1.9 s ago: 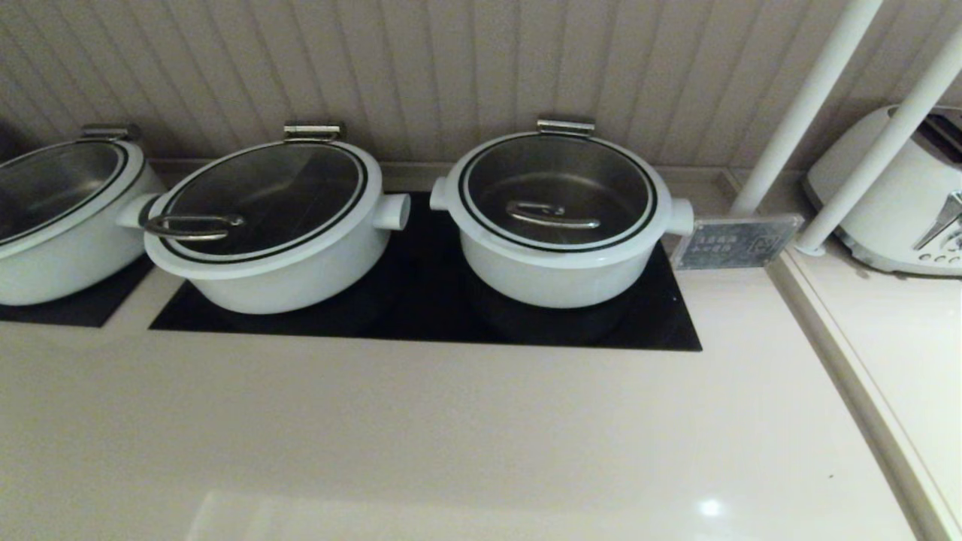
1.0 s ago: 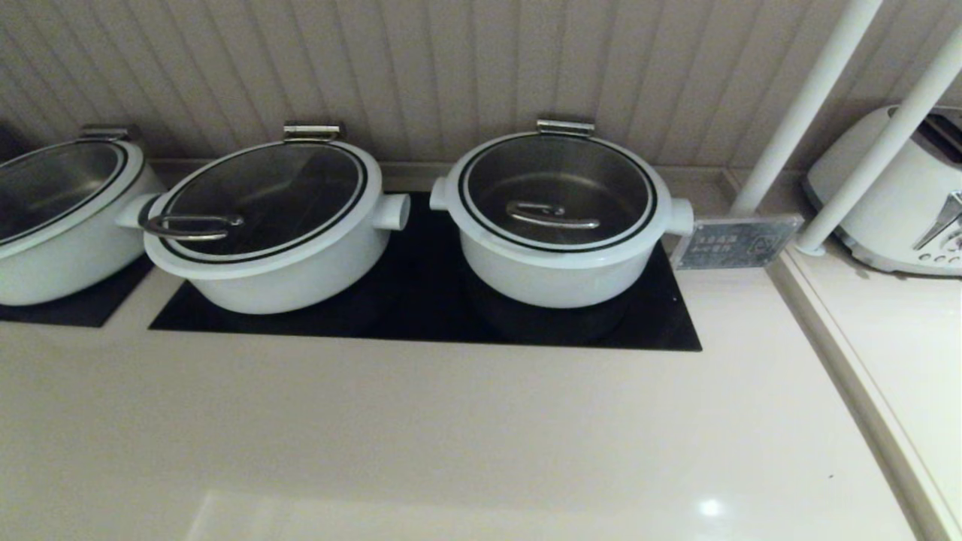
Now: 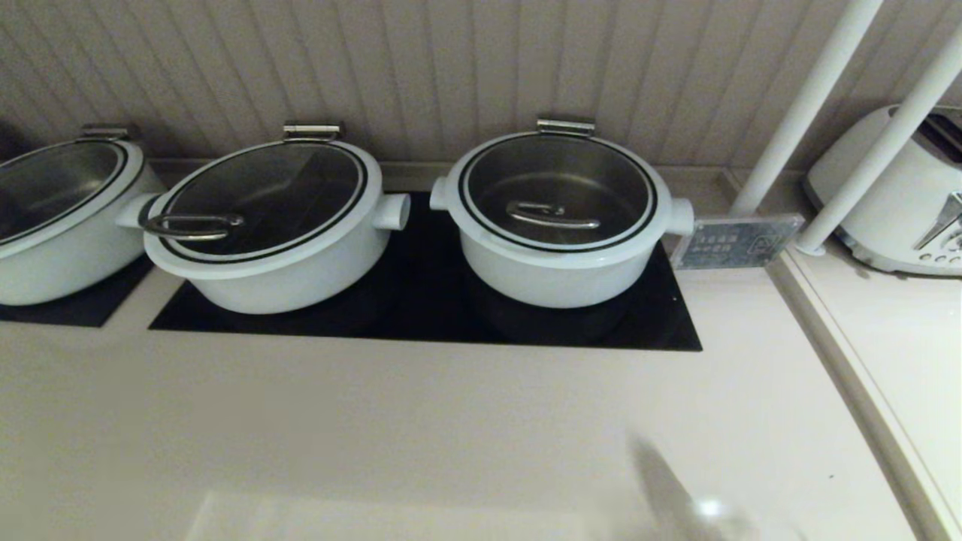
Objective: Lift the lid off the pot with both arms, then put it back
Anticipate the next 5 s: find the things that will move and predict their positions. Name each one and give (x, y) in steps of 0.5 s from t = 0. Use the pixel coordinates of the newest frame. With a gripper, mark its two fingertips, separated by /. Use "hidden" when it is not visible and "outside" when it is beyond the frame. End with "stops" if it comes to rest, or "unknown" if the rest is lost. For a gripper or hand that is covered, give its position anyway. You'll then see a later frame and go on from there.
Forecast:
robot's right gripper: outside (786, 230)/(788, 228) (635, 223)/(637, 221) (590, 240)/(592, 238) (566, 233)/(567, 232) (563, 245)/(565, 243) (563, 232)/(565, 231) (562, 227)/(564, 226) (565, 219)/(568, 218) (566, 200)/(569, 199) (568, 189)/(570, 188)

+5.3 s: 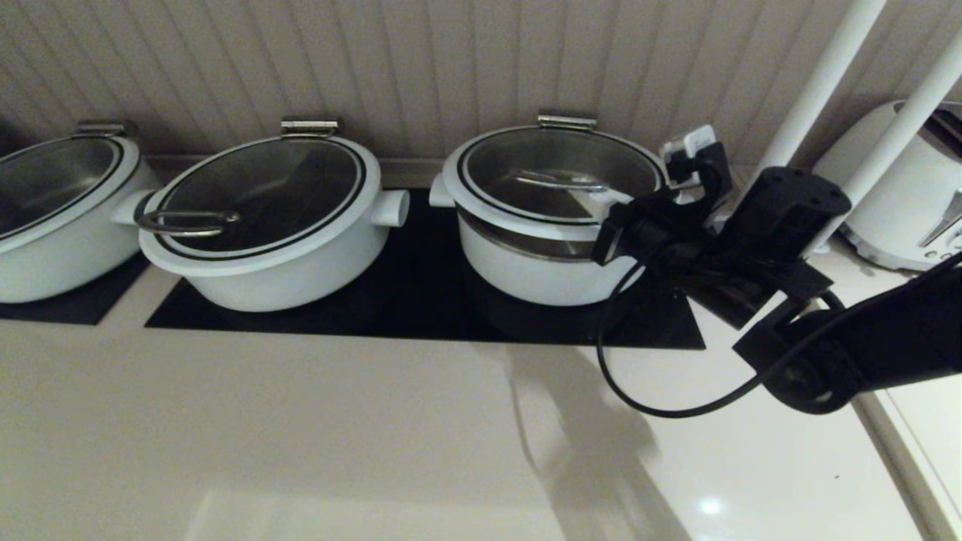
robot's left gripper: outside outside outside (68, 460)/(72, 462) (198, 308)/(201, 310) (349, 262)/(351, 263) (471, 261)/(473, 262) (513, 257)/(515, 258) (524, 233)/(526, 234) (517, 215)/(519, 216) (518, 212)/(520, 213)
robot's right gripper: (569, 177)/(571, 176) (577, 170)/(579, 169) (583, 167)/(585, 166) (582, 159)/(585, 158) (581, 155)/(584, 154) (578, 157)/(580, 156) (575, 158)/(578, 157) (574, 160)/(577, 159) (578, 157)/(581, 156) (582, 148)/(585, 147) (609, 133)/(611, 133)

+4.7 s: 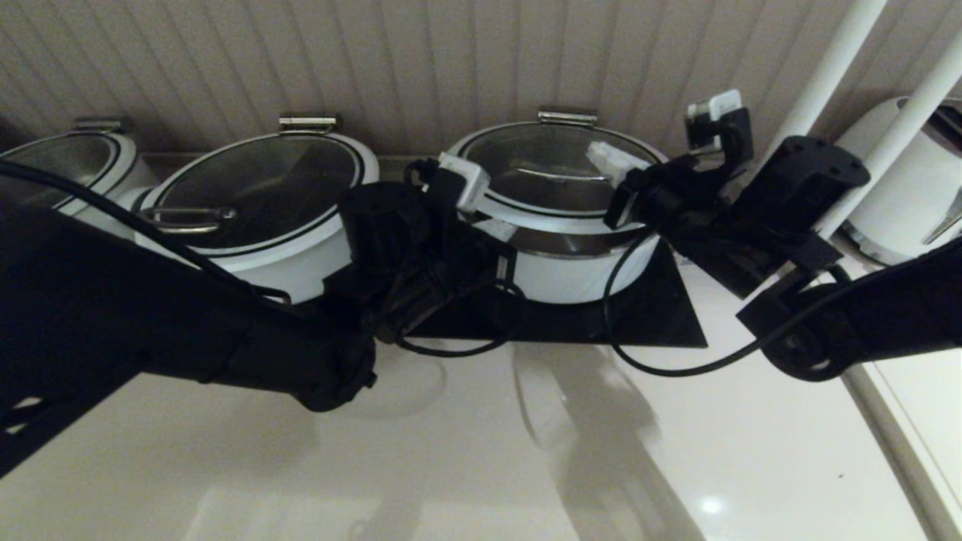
robot's left gripper: (517, 215)/(519, 215) (519, 208)/(521, 208) (521, 206)/(523, 207) (524, 188)/(526, 189) (522, 182)/(524, 183) (521, 181)/(523, 182) (522, 175)/(524, 175) (521, 176)/(524, 177) (522, 177)/(524, 178) (519, 187)/(521, 187) (511, 213)/(513, 214)
robot's right gripper: (586, 142)/(589, 141) (629, 135)/(631, 135) (689, 158)/(692, 157) (690, 208)/(692, 208) (665, 218)/(667, 217) (633, 233)/(636, 232) (615, 216)/(618, 215) (607, 202)/(610, 201) (604, 198)/(606, 197) (603, 186)/(605, 185) (604, 175)/(606, 174)

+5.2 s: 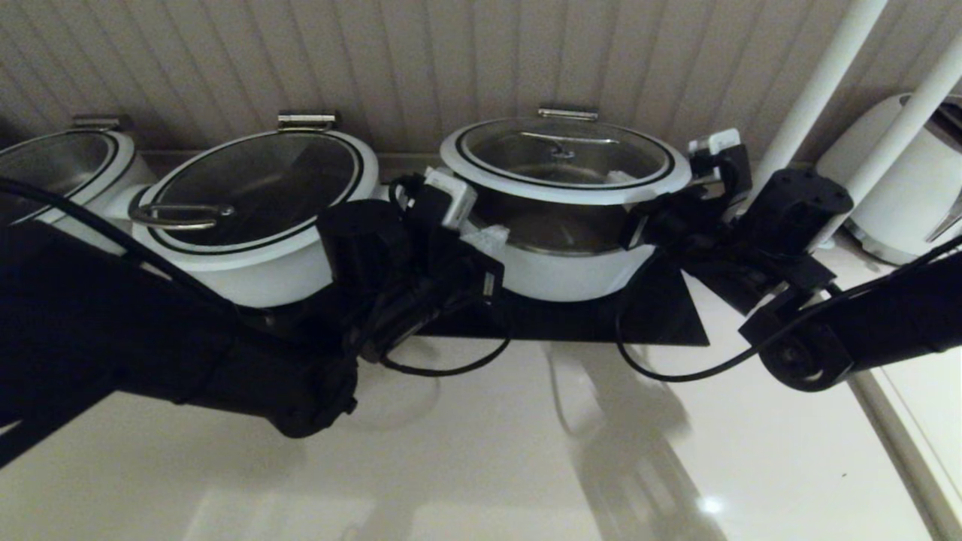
glass pot lid with white rim: (565, 159) (567, 154) (567, 152) (568, 149) (568, 146) (568, 144) (570, 140) stops
robot's left gripper: (506, 227)/(508, 228) (475, 253)/(478, 254) (386, 279)/(388, 280) (249, 353)/(253, 354) (147, 442)/(150, 443) outside outside outside outside outside outside
robot's right gripper: (605, 171)/(607, 170) (607, 161)/(609, 160) (609, 157)/(611, 156) (620, 152)/(622, 151) (620, 147)/(622, 147) (620, 144)/(623, 144) (622, 140)/(625, 140) (625, 136)/(627, 135) stops

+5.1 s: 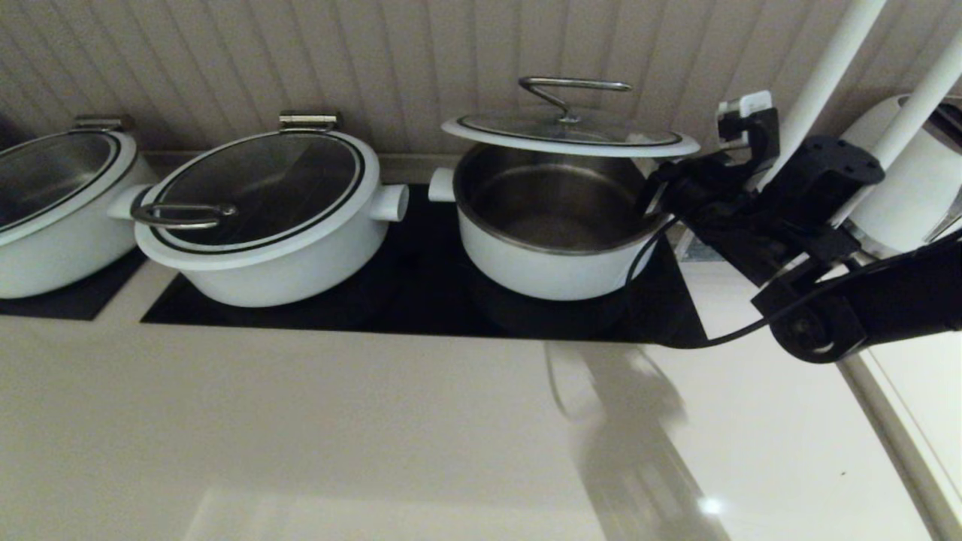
glass pot lid with white rim: (571, 134) (571, 127) (573, 111) (575, 96) (577, 80) (579, 78) (581, 67) (583, 55) (584, 52) stops
robot's right gripper: (627, 132)/(629, 132) (628, 124)/(630, 124) (626, 111)/(629, 110) (626, 92)/(629, 91) (628, 63)/(631, 63) (638, 62)/(641, 62) (656, 54)/(659, 54) (666, 46)/(669, 45) (675, 31)/(678, 31) (678, 29)/(681, 29) (676, 44)/(679, 44)

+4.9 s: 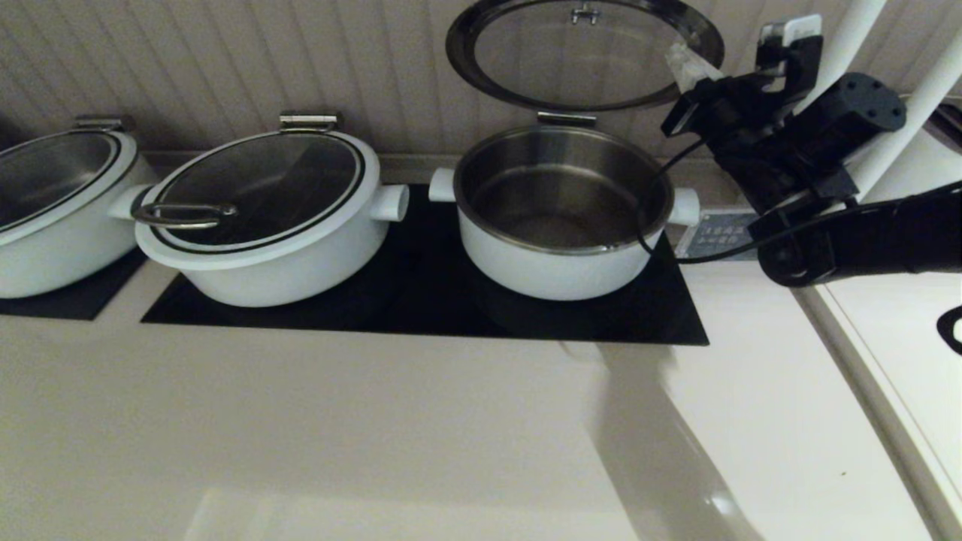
robot's right gripper: (676, 42)/(679, 42) (675, 57)/(678, 57) (674, 78)/(676, 77) (692, 78)/(695, 77) (738, 25)/(741, 24) outside outside outside (724, 6)/(726, 4) (720, 11)/(723, 9) (713, 29)/(715, 27)

